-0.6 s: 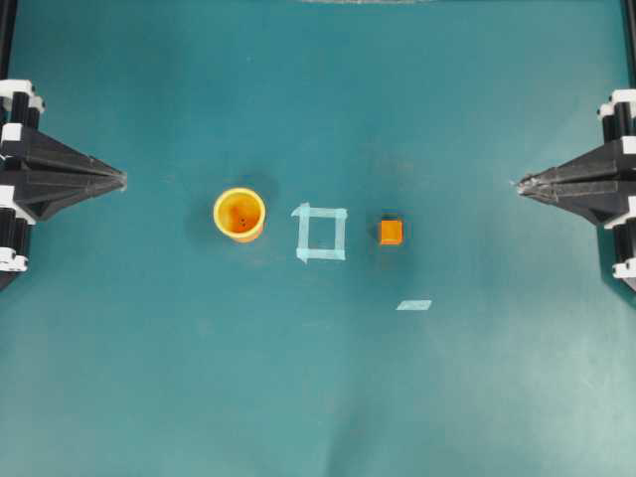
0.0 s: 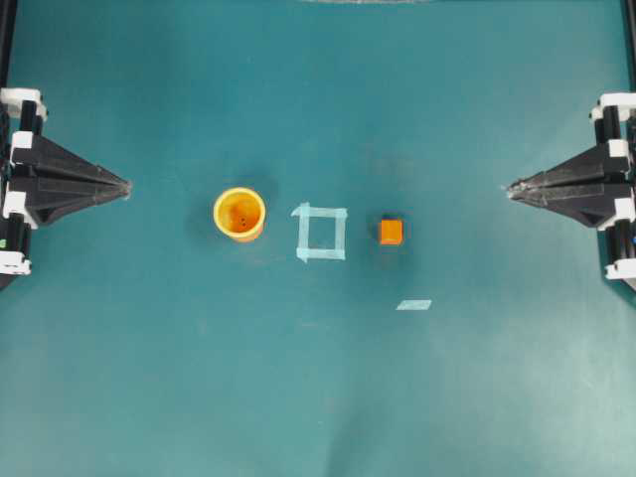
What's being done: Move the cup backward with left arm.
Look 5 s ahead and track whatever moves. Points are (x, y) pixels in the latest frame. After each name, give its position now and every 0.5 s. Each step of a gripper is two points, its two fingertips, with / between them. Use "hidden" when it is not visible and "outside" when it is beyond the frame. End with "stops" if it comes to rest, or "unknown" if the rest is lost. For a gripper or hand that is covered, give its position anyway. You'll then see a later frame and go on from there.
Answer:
orange cup: (240, 215) (240, 215) (240, 215) (240, 215) (240, 215) (240, 215) (243, 212) (248, 210) (254, 221) (257, 221) (261, 204)
robot's left gripper: (137, 181)/(136, 191) (144, 157)/(139, 225) (179, 173)/(176, 247) (199, 190)/(196, 257) (206, 179)/(207, 242) (231, 181)/(232, 243) (243, 184)/(244, 245) (265, 175)/(267, 235) (282, 193)/(283, 253) (283, 197)/(284, 246) (287, 183)/(289, 233)

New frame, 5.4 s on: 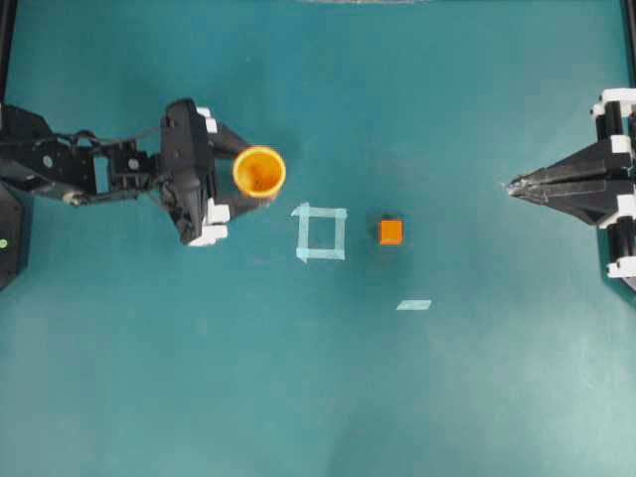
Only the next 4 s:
orange cup: (259, 173) (252, 130) (248, 95) (244, 60) (242, 44) (241, 35) (241, 26) stops
robot's left gripper: (282, 144)/(289, 193) (268, 97)/(281, 143) (266, 56)/(285, 100) (257, 22)/(279, 65) (252, 0)/(277, 41) outside/(275, 32) stops

